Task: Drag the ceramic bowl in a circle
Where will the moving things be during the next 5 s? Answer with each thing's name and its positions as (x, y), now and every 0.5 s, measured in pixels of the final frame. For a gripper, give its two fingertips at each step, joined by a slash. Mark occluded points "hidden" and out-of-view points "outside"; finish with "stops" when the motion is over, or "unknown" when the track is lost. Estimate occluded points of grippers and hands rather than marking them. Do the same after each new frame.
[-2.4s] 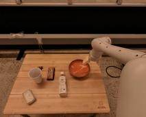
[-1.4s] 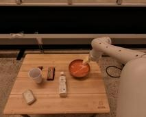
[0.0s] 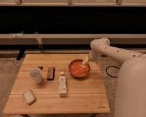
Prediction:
orange ceramic bowl: (79, 68) (79, 68) (79, 68) (80, 68) (83, 66) (86, 63) (81, 65) (78, 69) (84, 70) (88, 66) (83, 64)
robot's right gripper: (83, 64)/(96, 64) (82, 66)/(95, 66) (82, 68)/(94, 68) (87, 69)/(91, 69) (95, 66)/(95, 66) (95, 63)/(96, 63) (89, 63)/(90, 63) (86, 66)/(87, 66) (93, 69)/(94, 69) (98, 66)/(99, 66) (95, 61)/(96, 61)

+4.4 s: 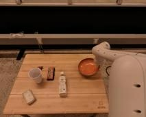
orange ceramic bowl: (89, 67) (84, 65) (79, 63) (79, 65) (84, 70) (91, 67) (87, 63) (80, 62) (77, 68) (79, 69) (81, 69)
robot's right gripper: (98, 66)/(98, 66) (96, 62)/(97, 62) (88, 59)/(89, 59) (84, 63)/(85, 63) (92, 68)/(93, 68) (101, 66)/(102, 66) (97, 62)/(97, 62) (88, 60)/(89, 59) (86, 65)/(86, 65) (87, 67)/(92, 66) (85, 66)/(97, 64)

